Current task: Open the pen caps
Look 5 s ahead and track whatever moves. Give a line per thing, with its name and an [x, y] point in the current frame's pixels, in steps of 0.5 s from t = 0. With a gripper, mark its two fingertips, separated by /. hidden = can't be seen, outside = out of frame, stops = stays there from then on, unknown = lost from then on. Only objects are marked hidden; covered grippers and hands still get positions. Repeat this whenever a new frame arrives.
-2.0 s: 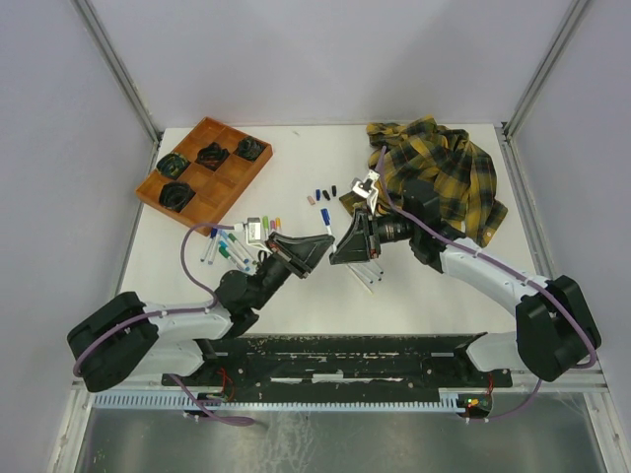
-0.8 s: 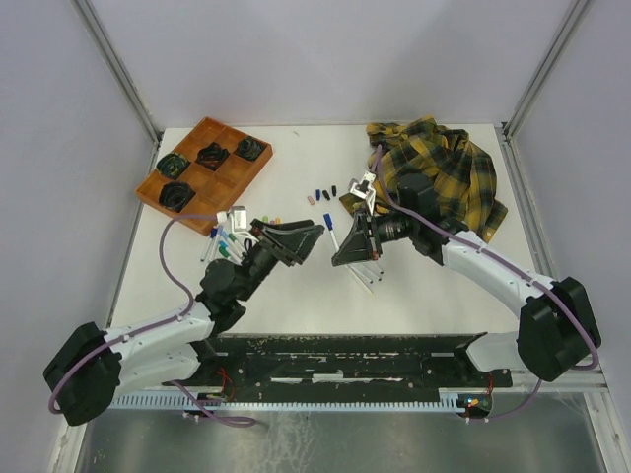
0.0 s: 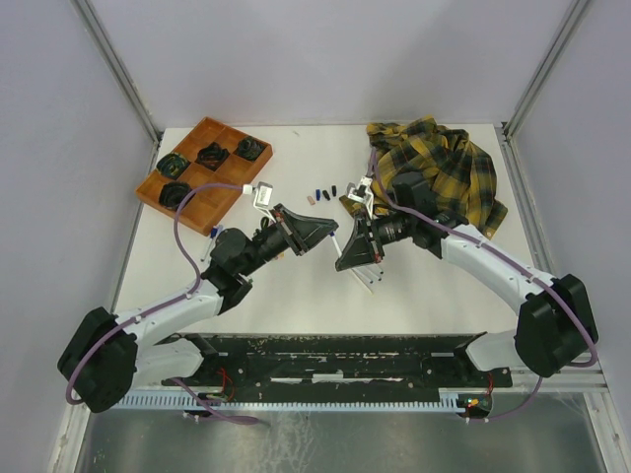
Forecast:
white pen with blue tip: [336, 246] [335, 245] [335, 244] [342, 240] [364, 243] [385, 251] [384, 255] stops
blue pen cap: [330, 231] [316, 206] [301, 182] [296, 160] [315, 163] [340, 178] [343, 184] stops
robot's left gripper: [335, 222]/[335, 222] [337, 223]/[337, 223] [329, 211]/[329, 211] [281, 132]/[281, 132] [313, 160]/[313, 160] [343, 175]/[343, 175] [343, 182]/[343, 182] [343, 182]/[344, 181] [340, 185]/[344, 183] [340, 183]/[346, 180] [310, 185]/[316, 184]
robot's right gripper: [336, 265]/[336, 265] [332, 260]/[332, 256] [329, 248]/[329, 248] [336, 258]/[336, 258] [376, 244]/[376, 244] [384, 255]/[385, 255] [383, 259]/[386, 257] [381, 260]/[387, 257] [380, 256]/[387, 253] [379, 247]/[387, 244] [375, 239]/[380, 233]

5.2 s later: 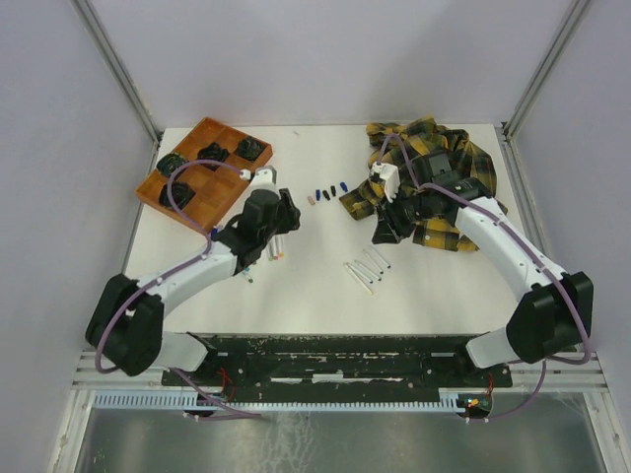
white marker with orange end: [279, 237] [279, 237] [279, 237] [279, 237] [279, 238] [279, 238] [300, 231] [318, 229] [327, 232] [332, 233] [330, 237]
orange marker cap: hidden [278, 223] hidden hidden hidden hidden [302, 212] [316, 207] [325, 210] [331, 212] [325, 215]
robot's left gripper: [284, 213]/[298, 211] [267, 240]/[284, 239] [276, 235]/[288, 235] [278, 238]/[285, 238] [278, 240]/[283, 240] [283, 241]/[284, 241] [301, 236]/[301, 236] [320, 234]/[320, 235] [330, 238]/[330, 238] [333, 238]/[334, 239] [311, 220]/[322, 226]
robot's right gripper: [373, 240]/[378, 233] [370, 244]/[374, 237] [369, 245]/[373, 239] [369, 245]/[373, 239] [369, 245]/[373, 239] [367, 247]/[370, 240] [353, 248]/[355, 243] [336, 251]/[337, 243] [328, 259]/[327, 251] [328, 256]/[328, 256] [328, 259]/[328, 259]

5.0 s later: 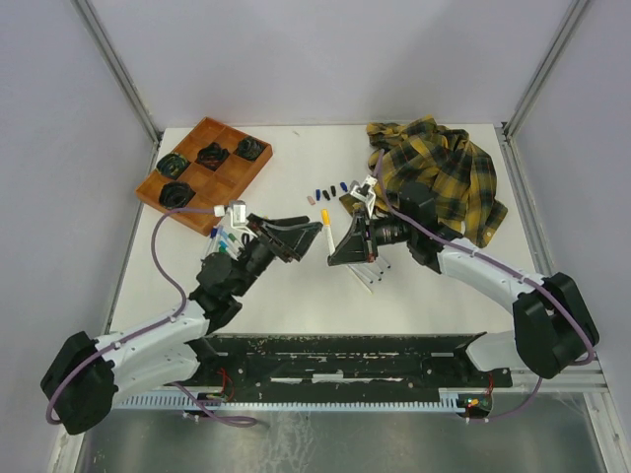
white marker with orange end: [329, 237] [332, 255] [333, 258] [333, 258] [333, 258] [331, 256] [328, 259] [328, 270] [330, 272] [342, 276] [347, 280]
orange marker cap: [324, 216] [324, 236] [324, 238] hidden hidden hidden hidden hidden hidden hidden [300, 207]
robot's left gripper: [308, 217]/[320, 222] [323, 220]/[329, 225] [330, 228]/[333, 231] [334, 233]/[334, 233] [333, 233]/[333, 233] [331, 232]/[331, 232] [296, 200]/[296, 200] [270, 175]/[270, 175] [283, 206]/[283, 206] [294, 211]/[294, 211] [301, 207]/[301, 207]
robot's right gripper: [329, 260]/[329, 260] [334, 273]/[334, 273] [336, 276]/[336, 276] [336, 276]/[336, 276] [333, 273]/[332, 268] [329, 266]/[329, 265] [326, 268]/[326, 267] [326, 280]/[326, 279] [330, 278]/[331, 277] [345, 282]/[347, 281] [349, 284]/[351, 283]

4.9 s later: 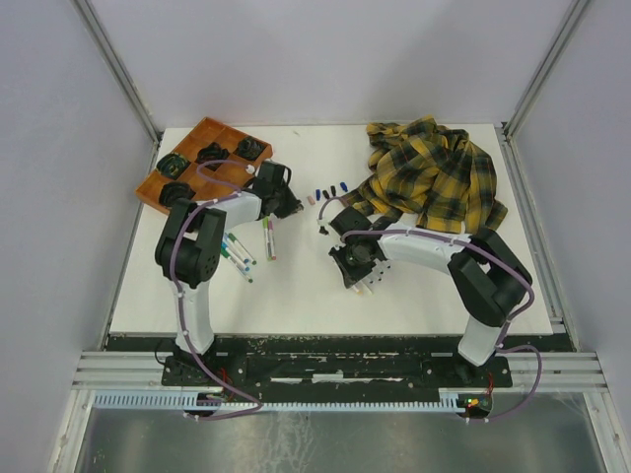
robot's left gripper: [300, 208]/[300, 208] [302, 206]/[303, 205] [301, 207]/[303, 205] [300, 207]/[304, 205] [297, 208]/[302, 206] [284, 195]/[289, 193] [251, 234]/[274, 228] [266, 236]/[274, 234] stops
robot's right gripper: [349, 284]/[351, 282] [349, 286]/[352, 284] [348, 286]/[354, 282] [347, 286]/[353, 282] [346, 286]/[353, 281] [342, 274]/[349, 268] stops

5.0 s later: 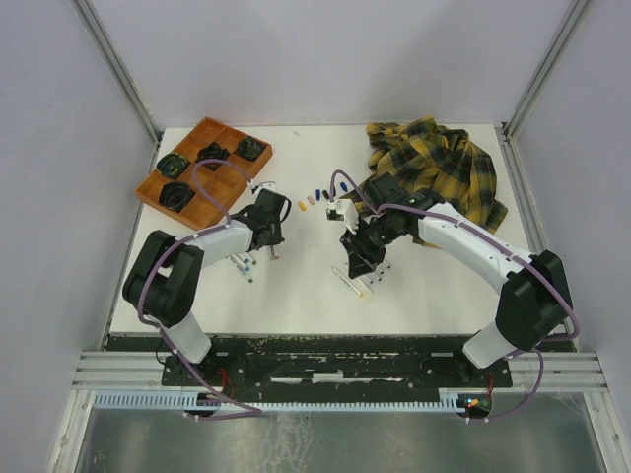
white marker with pink cap: [274, 240] [276, 240] [277, 240] [278, 240] [278, 240] [279, 239] [280, 238] [294, 236] [314, 233] [321, 234] [322, 237]
robot's left gripper: [271, 238]/[274, 237] [272, 240]/[275, 240] [275, 235]/[280, 235] [274, 241]/[279, 241] [274, 241]/[279, 241] [275, 239]/[280, 239] [279, 238]/[279, 238] [296, 234]/[296, 234] [315, 232]/[315, 232] [323, 234]/[323, 234] [326, 236]/[326, 236]
robot's right gripper: [350, 275]/[352, 268] [350, 275]/[352, 268] [350, 275]/[353, 268] [350, 275]/[353, 268] [350, 275]/[353, 268] [350, 275]/[353, 268] [349, 275]/[351, 268] [340, 261]/[342, 255] [330, 250]/[331, 242] [322, 263]/[321, 255] [321, 261]/[321, 260]

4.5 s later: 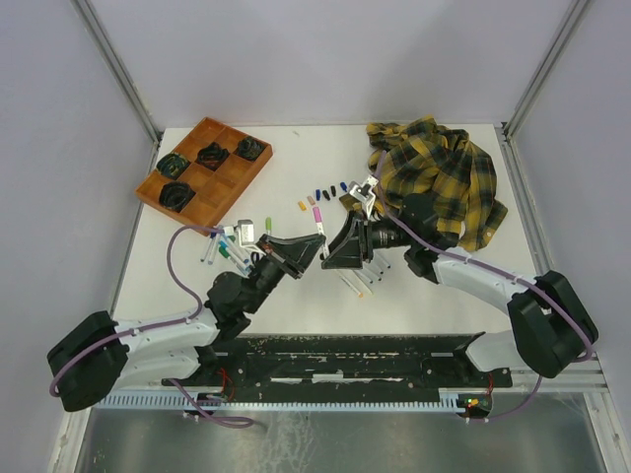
white marker with pink cap: [321, 235] [322, 238] [322, 241] [325, 248] [328, 255] [330, 261] [333, 263] [329, 257] [325, 257] [330, 265] [334, 262]
robot's left gripper: [323, 235]/[323, 235] [326, 237]/[326, 237] [306, 225]/[317, 229] [319, 224]/[322, 228] [325, 229]/[326, 231] [327, 231]/[327, 232] [329, 232]/[330, 233] [326, 230]/[327, 231] [277, 176]/[277, 175] [270, 176]/[273, 177] [316, 227]/[317, 231]
robot's right gripper: [322, 263]/[321, 255] [321, 261]/[321, 261] [325, 265]/[325, 265] [332, 279]/[332, 279] [333, 280]/[333, 280] [333, 279]/[333, 279] [331, 273]/[330, 267] [328, 265]/[328, 265] [323, 259]/[323, 259] [329, 274]/[329, 274] [333, 268]/[333, 268]

